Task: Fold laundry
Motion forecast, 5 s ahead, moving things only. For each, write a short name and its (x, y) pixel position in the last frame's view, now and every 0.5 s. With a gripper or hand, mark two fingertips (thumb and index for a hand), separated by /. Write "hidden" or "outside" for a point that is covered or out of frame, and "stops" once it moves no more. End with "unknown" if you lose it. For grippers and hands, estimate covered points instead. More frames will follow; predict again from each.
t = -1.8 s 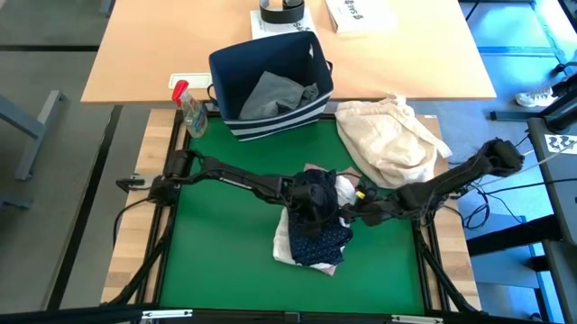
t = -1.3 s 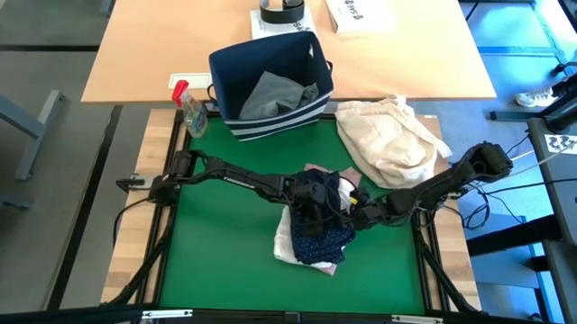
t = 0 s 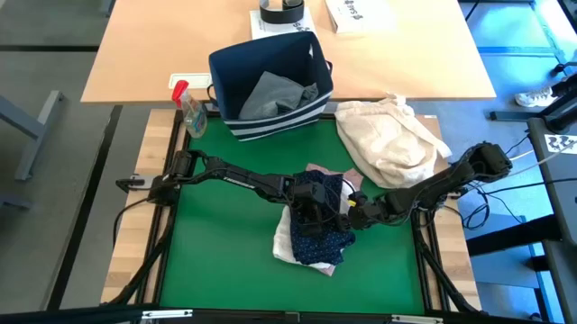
robot's left gripper: (322, 210)/(323, 220) (322, 210)/(323, 220) (323, 211)/(323, 221) (326, 215)/(325, 225) (325, 211)/(325, 221) (293, 185)/(296, 196) (286, 166)/(291, 176) (285, 175)/(294, 192) (289, 178)/(300, 197) (292, 185)/(305, 202) (277, 206)/(294, 219)
robot's right gripper: (335, 225)/(352, 222) (328, 219)/(343, 219) (323, 217)/(335, 217) (321, 216)/(329, 215) (325, 215)/(327, 214) (325, 217)/(327, 216) (324, 221)/(326, 219) stops

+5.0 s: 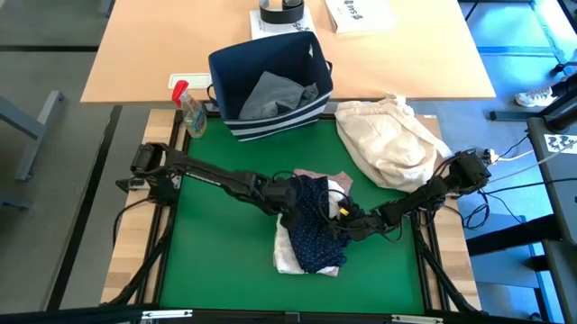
stack of folded clothes: (312, 222) (312, 222) (313, 223) (313, 225) (312, 225) (301, 176) (288, 125) (272, 77) (279, 76) stops
robot's left gripper: (277, 206)/(294, 219) (274, 211)/(291, 220) (287, 220)/(302, 225) (297, 227)/(305, 230) (304, 221)/(306, 224) (298, 190)/(300, 193) (279, 124)/(280, 127) (259, 69)/(261, 70) (265, 80)/(267, 79) (260, 94)/(265, 94) (255, 87)/(263, 88)
robot's right gripper: (324, 222)/(326, 221) (324, 223)/(326, 221) (324, 223)/(326, 222) (323, 223)/(325, 221) (321, 220)/(322, 218) (315, 186)/(317, 183) (299, 114)/(302, 111) (282, 59)/(285, 57) (283, 70)/(285, 70) (285, 85)/(287, 84) (283, 84)/(292, 79)

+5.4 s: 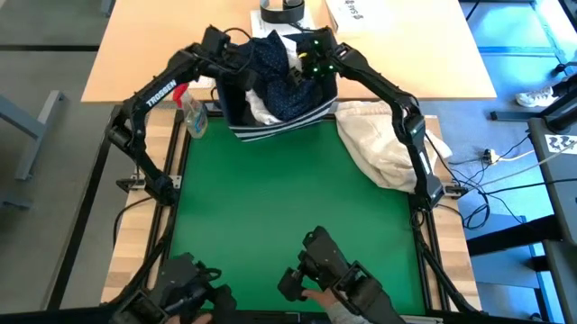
hand on the right: (302, 293)/(328, 288) (323, 310)/(351, 310) outside outside outside outside outside outside outside outside outside
robot's left gripper: (248, 78)/(258, 82) (229, 56)/(240, 64) (221, 78)/(230, 89) (217, 114)/(222, 126) (227, 134)/(228, 149) (234, 146)/(233, 160) (230, 161)/(228, 174) (228, 165)/(226, 178) stops
robot's right gripper: (286, 74)/(295, 67) (302, 63)/(313, 54) (321, 69)/(329, 62) (333, 103)/(335, 100) (356, 147)/(356, 147) (374, 155)/(374, 154) (366, 169)/(366, 168) (363, 173)/(363, 172) (362, 185)/(362, 184) stops

